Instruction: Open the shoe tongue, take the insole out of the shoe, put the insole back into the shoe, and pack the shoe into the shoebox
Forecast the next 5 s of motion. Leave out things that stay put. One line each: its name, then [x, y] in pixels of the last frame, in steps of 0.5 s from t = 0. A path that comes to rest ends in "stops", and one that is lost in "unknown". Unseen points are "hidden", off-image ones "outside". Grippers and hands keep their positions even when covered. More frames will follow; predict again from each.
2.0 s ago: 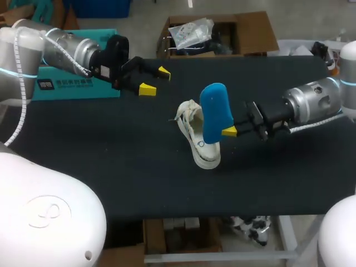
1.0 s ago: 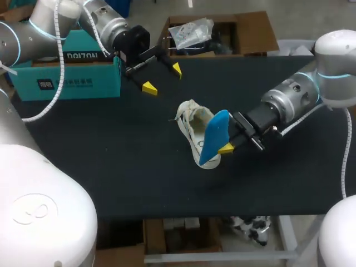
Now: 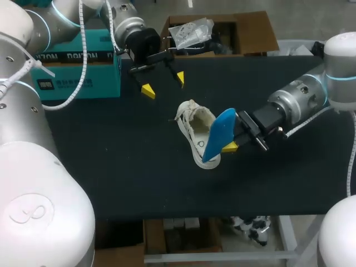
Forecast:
blue and white insole: [220, 135] [220, 135] [219, 133] [215, 129] [215, 125] [207, 127] [203, 129] stops
robot's left gripper: [167, 85] [168, 85] [168, 84] [158, 96] [160, 111] [163, 120] [172, 130] [185, 127] [189, 130] [192, 129] [192, 128]
robot's right gripper: [225, 148] [225, 148] [224, 147] [223, 142] [223, 138] [215, 139] [211, 141] [211, 140] [212, 137] stops

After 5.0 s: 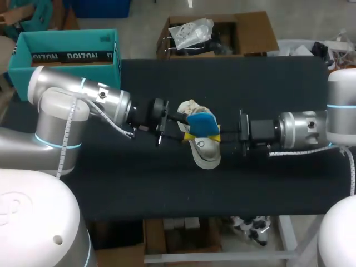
blue and white insole: [203, 126] [202, 127] [203, 132] [205, 139] [205, 139] [207, 137] stops
robot's right gripper: [212, 136] [211, 137] [211, 142] [212, 146] [212, 147] [213, 143] [215, 140] [215, 141] [214, 141] stops

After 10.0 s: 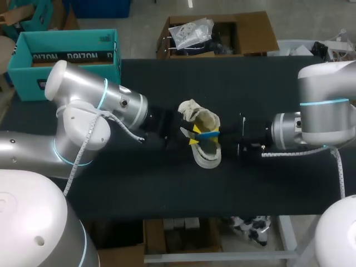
robot's left gripper: [195, 135] [200, 133] [198, 135] [197, 137] [197, 136] [189, 129] [174, 121] [158, 120] [148, 117] stops
robot's right gripper: [213, 138] [213, 140] [213, 142] [212, 142] [213, 141] [213, 143] [213, 150] [205, 142] [202, 141] [206, 152] [206, 143]

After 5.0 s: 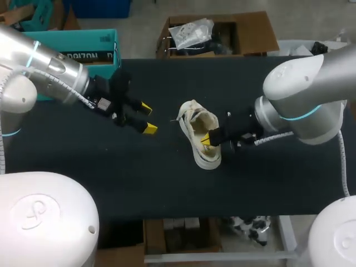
blue and white insole: [201, 136] [201, 136] [201, 136] [201, 136] [201, 136] [201, 136] [201, 136] [200, 138] [174, 135] [153, 116] [118, 81]
white sneaker: [200, 135] [200, 135] [200, 135] [200, 135] [200, 135] [200, 135] [200, 135] [200, 136] [175, 133] [154, 113] [120, 78]
robot's left gripper: [149, 117] [145, 115] [151, 124] [155, 123] [172, 136] [180, 133] [185, 131] [185, 130] [168, 124] [147, 108] [106, 48]
robot's right gripper: [206, 143] [211, 130] [233, 124] [244, 114] [258, 113] [271, 114] [269, 116] [276, 115] [279, 105] [291, 106] [287, 103]

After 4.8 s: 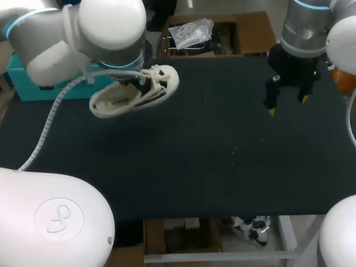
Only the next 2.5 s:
blue and white insole: [133, 95] [95, 60] [63, 39] [52, 43] [56, 52] [65, 61]
white sneaker: [135, 92] [96, 57] [65, 37] [53, 41] [57, 51] [66, 59]
robot's left gripper: [125, 77] [84, 25] [49, 19] [40, 23] [48, 36] [58, 49]
robot's right gripper: [288, 104] [287, 103] [286, 92] [283, 92] [282, 95] [279, 93]

